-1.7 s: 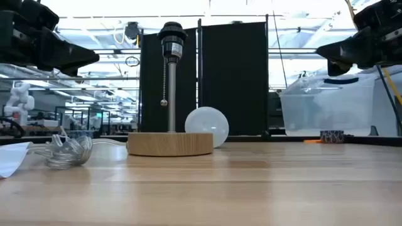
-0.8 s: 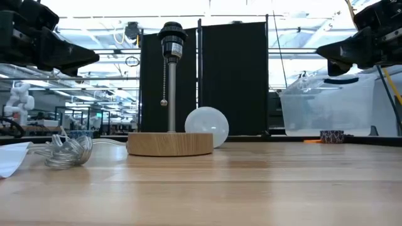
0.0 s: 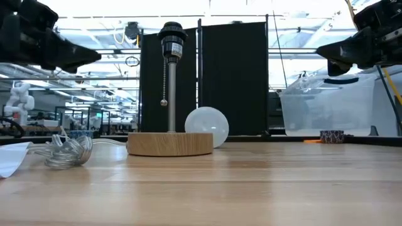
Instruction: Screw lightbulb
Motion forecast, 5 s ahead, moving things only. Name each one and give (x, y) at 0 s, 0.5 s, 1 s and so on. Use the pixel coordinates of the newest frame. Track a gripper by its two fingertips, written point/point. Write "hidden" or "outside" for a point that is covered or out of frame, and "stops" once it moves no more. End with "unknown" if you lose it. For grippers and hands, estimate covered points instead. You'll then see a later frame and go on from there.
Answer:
white light bulb: (207, 127) (207, 127) (207, 127) (207, 127) (207, 127) (207, 127) (207, 127) (207, 127) (210, 127) (219, 128) (224, 129)
robot's left gripper: (101, 59)/(97, 57) (96, 14)/(92, 7) (103, 23)/(103, 19) (138, 16)/(138, 15) (171, 27)/(171, 27) (177, 61)/(176, 62) (185, 98)/(181, 101) (194, 114)/(186, 119) (200, 125)/(189, 131) (209, 131)/(198, 138) (212, 140)/(204, 146)
robot's right gripper: (318, 51)/(318, 51) (318, 51)/(318, 51) (309, 33)/(309, 33) (300, 25)/(300, 25) (282, 15)/(282, 15) (271, 22)/(271, 22) stops

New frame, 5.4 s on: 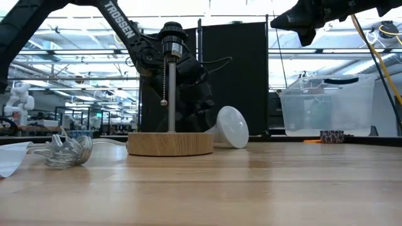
white light bulb: (225, 129) (227, 121) (225, 81) (214, 34) (202, 8) hidden hidden hidden (165, 4) (171, 5) (177, 6)
robot's left gripper: (211, 141)/(205, 145) (214, 129)/(210, 134) (213, 92)/(212, 95) (206, 44)/(206, 45) outside outside outside outside (175, 5)/outside (185, 12)/(183, 2) (186, 17)/(185, 8)
robot's right gripper: (270, 24)/(270, 24) (270, 24)/(270, 24) (270, 25)/(270, 25) (270, 25)/(270, 25) (268, 17)/(268, 17) (258, 21)/(258, 21) (240, 8)/(240, 8) outside outside outside outside

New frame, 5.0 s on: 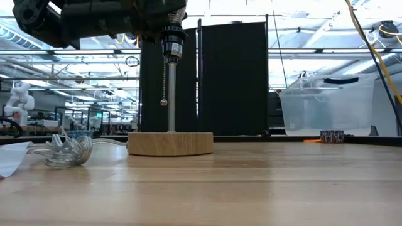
white light bulb: (177, 6) (177, 6) (177, 6) (177, 6) (177, 7) (177, 7) (175, 6) (174, 6) (172, 6) (168, 6) (168, 6)
robot's left gripper: (186, 17)/(185, 8) (186, 17)/(185, 8) (186, 18)/(185, 9) (186, 20)/(185, 11) (186, 21)/(185, 12) (186, 19)/(185, 10) (185, 14)/outside (182, 14)/outside (180, 20)/(179, 9) (176, 20)/(175, 10) (176, 22)/(175, 13)

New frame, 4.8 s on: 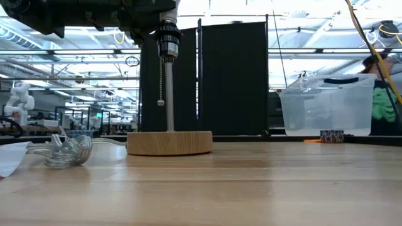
robot's left gripper: (176, 22)/(175, 12) (176, 22)/(175, 13) (176, 23)/(175, 14) (176, 24)/(175, 14) (176, 23)/(175, 13) (176, 23)/(174, 8) (174, 30)/(175, 16) (173, 36)/(175, 23) (173, 35)/(174, 23) (162, 22)/(164, 8) (168, 31)/(176, 18)

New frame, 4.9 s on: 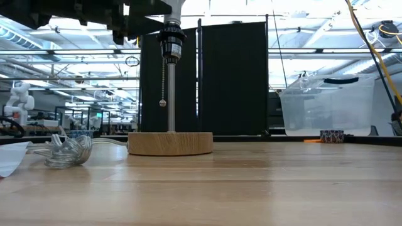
robot's left gripper: (166, 30)/(172, 16) (176, 29)/(189, 19) (168, 24)/(185, 17) (175, 20)/(184, 16) (178, 24)/(187, 20) (183, 27)/(191, 23) (180, 33)/(192, 30) (170, 28)/(185, 25) (154, 33)/(166, 27) (135, 22)/(141, 13) outside

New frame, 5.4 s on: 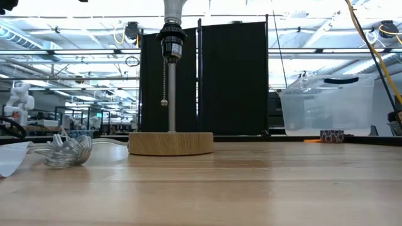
robot's left gripper: outside outside outside outside (142, 3)/outside outside outside (145, 9)/outside outside outside (148, 10)/(156, 0)

